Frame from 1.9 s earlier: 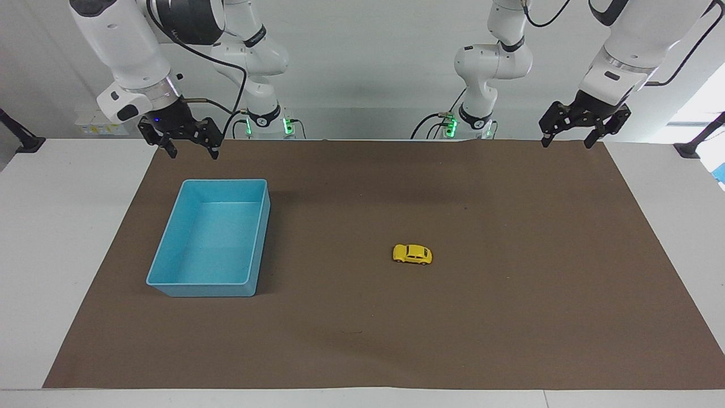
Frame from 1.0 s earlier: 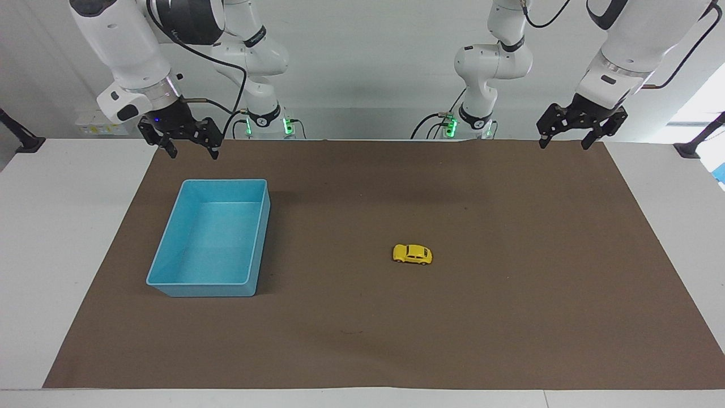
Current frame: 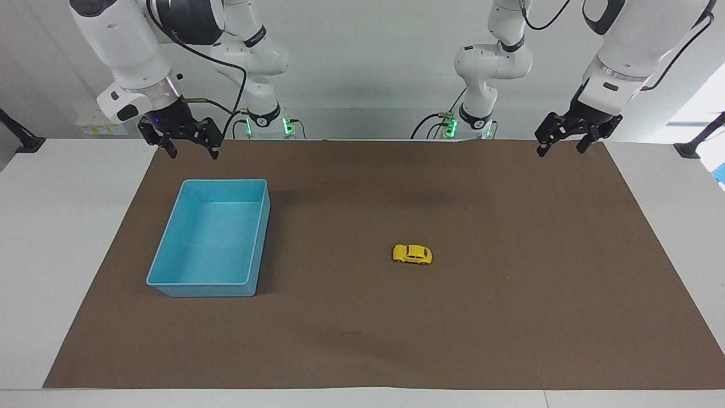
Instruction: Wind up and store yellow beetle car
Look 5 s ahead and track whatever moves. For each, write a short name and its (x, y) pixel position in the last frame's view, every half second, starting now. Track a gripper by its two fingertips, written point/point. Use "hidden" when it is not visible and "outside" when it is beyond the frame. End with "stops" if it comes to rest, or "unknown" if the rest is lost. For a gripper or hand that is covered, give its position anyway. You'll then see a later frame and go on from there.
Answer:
yellow beetle toy car: (412, 254) (412, 254) (412, 254) (412, 254) (412, 254) (412, 254) (412, 254) (412, 255) (415, 255) (435, 258) (458, 261)
robot's left gripper: (543, 153)/(580, 149) (526, 182)/(548, 165) (520, 191)/(523, 165) (498, 213)/(487, 184) (455, 235)/(442, 206) (432, 252)/(422, 223) (421, 267)/(413, 239) (420, 266)/(414, 246) (420, 263)/(417, 249) (443, 266)/(439, 253) (468, 268)/(464, 254)

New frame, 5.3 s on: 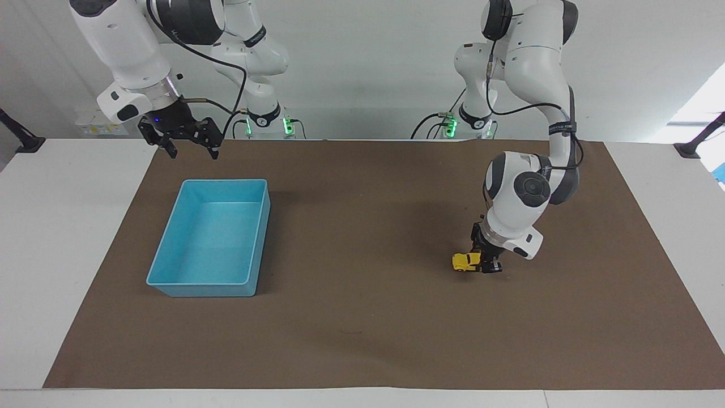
yellow beetle toy car: (472, 262) (467, 262) (392, 260) (302, 256) (284, 255) stops
robot's left gripper: (480, 269)/(475, 255) (486, 275)/(479, 254) (498, 270)/(485, 240) (498, 264)/(485, 235) (518, 249)/(505, 221) (522, 234)/(521, 208) (507, 219)/(528, 201) (531, 196)/(564, 188) (555, 171)/(594, 173) (554, 136)/(596, 140) (552, 136)/(594, 140)
robot's right gripper: (175, 155)/(214, 156) (175, 155)/(214, 156) (175, 155)/(214, 156) (175, 155)/(214, 156) (175, 155)/(214, 156) (175, 155)/(214, 156) (178, 154)/(217, 155) (177, 153)/(216, 154) (185, 151)/(222, 156) (195, 153)/(230, 161) (218, 152)/(246, 167)

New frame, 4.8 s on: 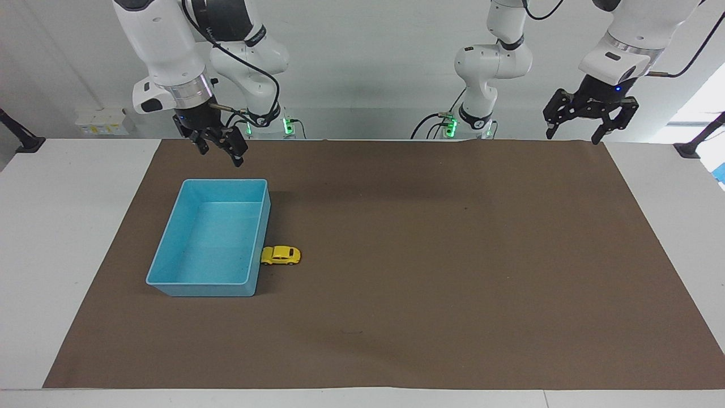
robot's right gripper: (205, 152)/(237, 163) (223, 161)/(250, 176) (234, 166)/(251, 187) (256, 184)/(266, 210) (274, 205)/(275, 233) (287, 224)/(287, 252) (288, 232)/(287, 258) (286, 234)/(286, 259) (284, 235)/(284, 259) (283, 245)/(284, 256) (284, 242)/(285, 253)

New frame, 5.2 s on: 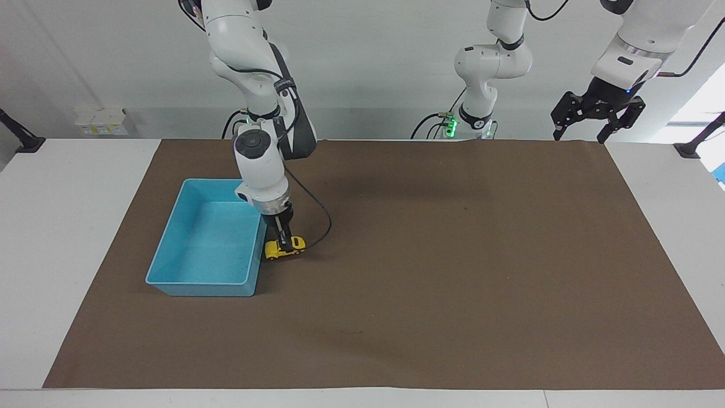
yellow beetle toy car: (284, 247) (290, 229) (283, 212) (253, 208) (220, 207) (203, 206) (207, 210) (212, 221) (216, 229) (220, 233) (225, 234)
robot's right gripper: (287, 238)/(289, 250) (293, 221)/(297, 232) (284, 199)/(291, 210) (252, 194)/(262, 203) (217, 196)/(229, 202) (195, 195)/(210, 197) (200, 202)/(215, 202) (205, 212)/(219, 211) (209, 222)/(223, 221) (213, 225)/(227, 224) (215, 228)/(232, 226)

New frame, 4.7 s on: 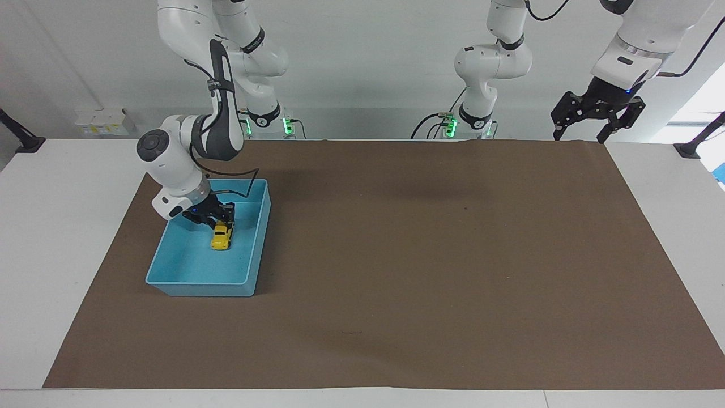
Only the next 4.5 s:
robot's right gripper: (215, 227)/(229, 226) (210, 229)/(237, 226) (197, 233)/(231, 230) (190, 220)/(225, 220) (189, 196)/(225, 197) (191, 173)/(228, 175) (182, 149)/(221, 151) stops

